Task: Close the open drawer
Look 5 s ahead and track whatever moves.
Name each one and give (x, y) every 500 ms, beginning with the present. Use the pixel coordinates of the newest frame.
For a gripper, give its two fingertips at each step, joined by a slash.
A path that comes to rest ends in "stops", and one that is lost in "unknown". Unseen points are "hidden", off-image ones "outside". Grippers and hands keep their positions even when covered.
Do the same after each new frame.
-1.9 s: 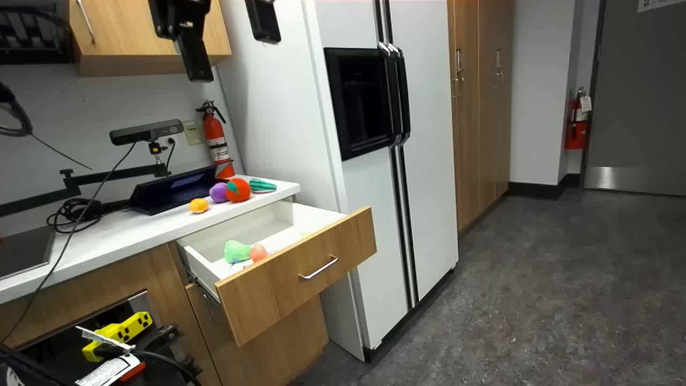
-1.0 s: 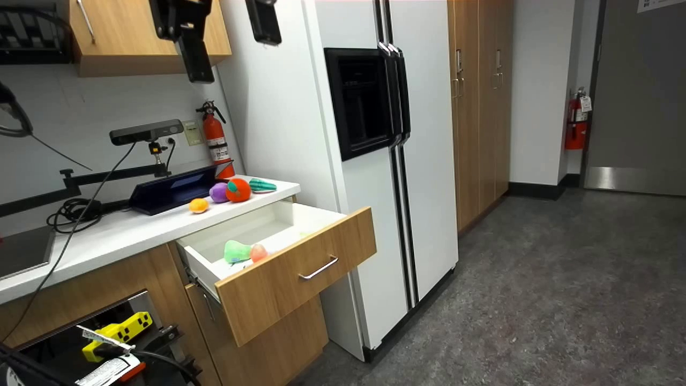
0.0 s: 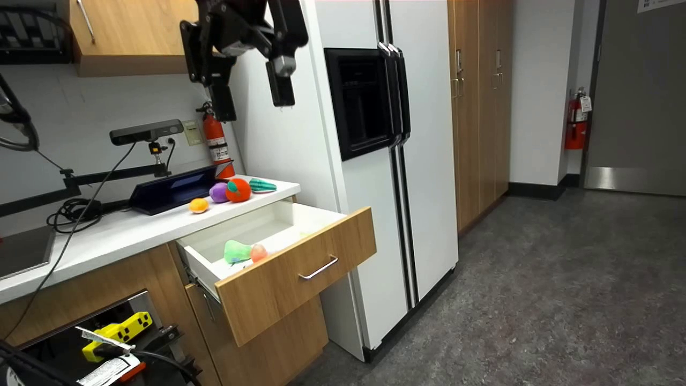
gripper: (283, 106)/(230, 122) (293, 119)/(243, 129) (306, 145)/(255, 152) (328, 179)/(277, 181) (328, 179)/(277, 181) (332, 199)/(285, 202) (347, 220)/(305, 222) (348, 222)/(306, 224) (349, 235)/(309, 237) (357, 238)/(321, 236) (357, 244)/(323, 239)

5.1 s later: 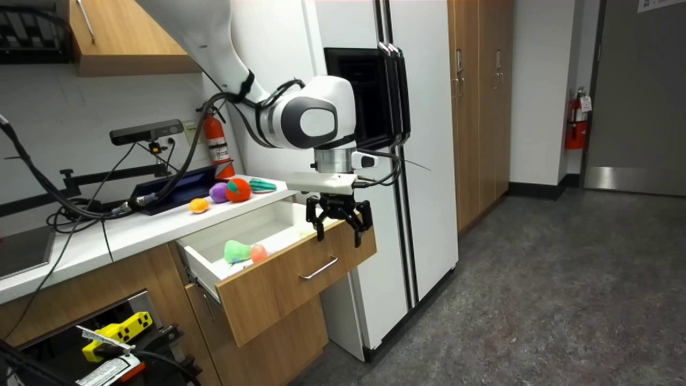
wooden drawer with metal handle: (281, 266) (281, 266) (276, 263) (271, 260) (266, 257) (260, 253) stops
green plush fruit: (236, 252) (236, 252) (231, 250) (227, 248) (222, 246) (217, 243) stops
small red-orange toy fruit: (258, 253) (258, 253) (253, 250) (248, 247) (242, 244) (236, 241) stops
gripper: (356, 246)/(322, 241) (352, 250)/(320, 242) (337, 250)/(320, 244) (314, 241)/(314, 240) (294, 231)/(294, 231) (276, 223)/(276, 223) (269, 217)/(268, 217) (282, 211)/(269, 208) (334, 221)/(299, 220) (327, 233)/(309, 233) (286, 230)/(285, 230)

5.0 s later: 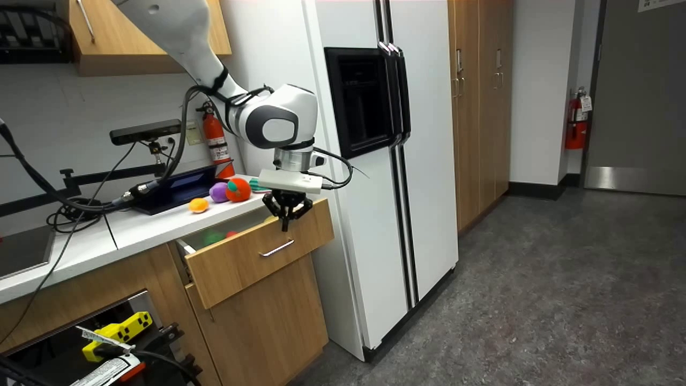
wooden drawer with metal handle: (257, 251) (257, 251) (252, 247) (243, 240) stops
gripper: (286, 230)/(285, 230) (273, 235)/(272, 235) (258, 233)/(257, 233) (233, 227)/(233, 227) (227, 222)/(227, 222) (228, 200)/(228, 200) (244, 172)/(244, 172) (257, 155)/(257, 155) (257, 147)/(247, 148) (264, 140)/(235, 141) (260, 139)/(226, 139)

